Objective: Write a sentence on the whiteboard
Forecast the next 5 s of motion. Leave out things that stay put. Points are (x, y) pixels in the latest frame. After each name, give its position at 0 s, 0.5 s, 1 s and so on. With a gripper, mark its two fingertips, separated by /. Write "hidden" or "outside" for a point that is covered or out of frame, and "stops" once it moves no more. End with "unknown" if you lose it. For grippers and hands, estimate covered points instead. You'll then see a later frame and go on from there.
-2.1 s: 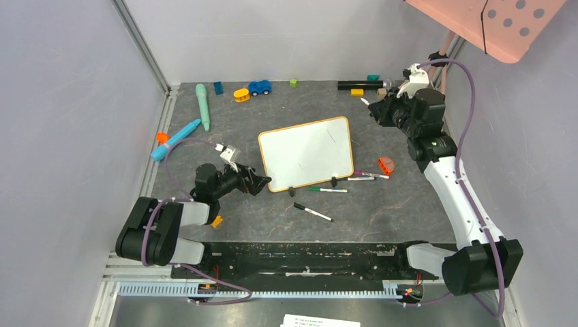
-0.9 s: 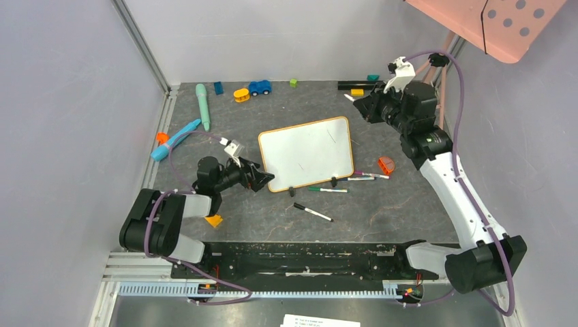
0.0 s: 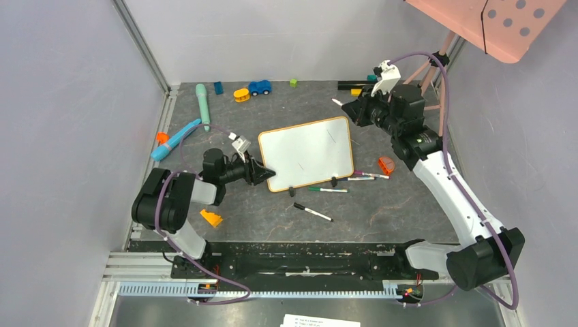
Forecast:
white marker with red ink: (344, 107) (341, 112) (338, 114) (337, 113) (335, 114) (334, 115) (333, 116) (331, 121) (329, 127) (327, 140) (320, 146)
robot's right gripper: (344, 106)/(346, 105) (340, 111)/(342, 110) (337, 112)/(339, 111) (336, 111)/(337, 111) (335, 112)/(336, 112) (333, 113)/(335, 112) (332, 114)/(333, 113) (321, 122)/(323, 121) (322, 127)/(324, 126) (326, 138)/(328, 137) (317, 144)/(318, 143)

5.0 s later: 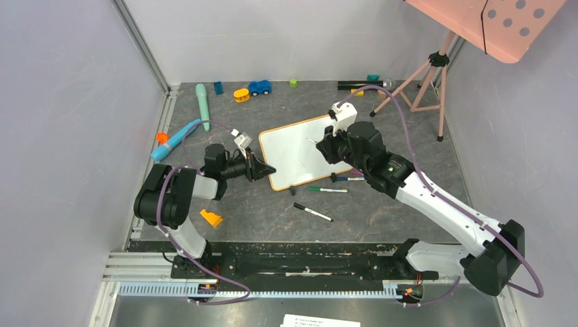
white marker with red ink: (321, 145) (309, 149) (303, 150) (297, 150) (288, 149) (281, 144) stops
robot's right gripper: (318, 144)/(320, 143) (307, 148)/(309, 147) (302, 149)/(303, 148) (297, 149)/(298, 148) (286, 147)/(288, 146) (279, 141)/(280, 140) stops

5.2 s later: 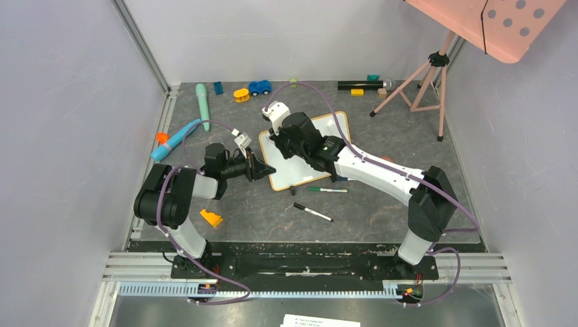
white marker with red ink: (277, 143) (280, 147) (279, 144) (277, 141) (280, 145) (282, 146) (281, 141) (284, 139) (290, 143) stops
robot's right gripper: (278, 142)/(279, 141) (281, 146)/(282, 145) (281, 145)/(282, 144) (279, 138)/(280, 137) (281, 142)/(283, 141) (285, 147)/(286, 146) (283, 136)/(284, 135) (284, 136)/(285, 135) (290, 142)/(291, 141) stops

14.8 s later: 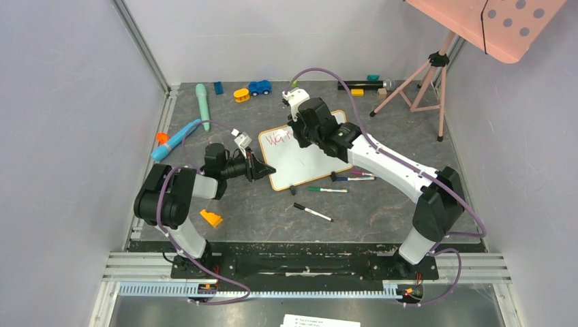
white marker with red ink: (295, 134) (296, 133) (309, 136) (312, 138) (310, 138) (305, 136) stops
robot's right gripper: (297, 133)/(298, 132) (297, 132)/(299, 131) (308, 135)/(309, 134) (311, 137)/(313, 136) (310, 137)/(312, 136) (304, 135)/(305, 134) (302, 133)/(304, 132) (302, 133)/(304, 132) (305, 139)/(306, 138) (304, 136)/(305, 135) (304, 132)/(305, 131)

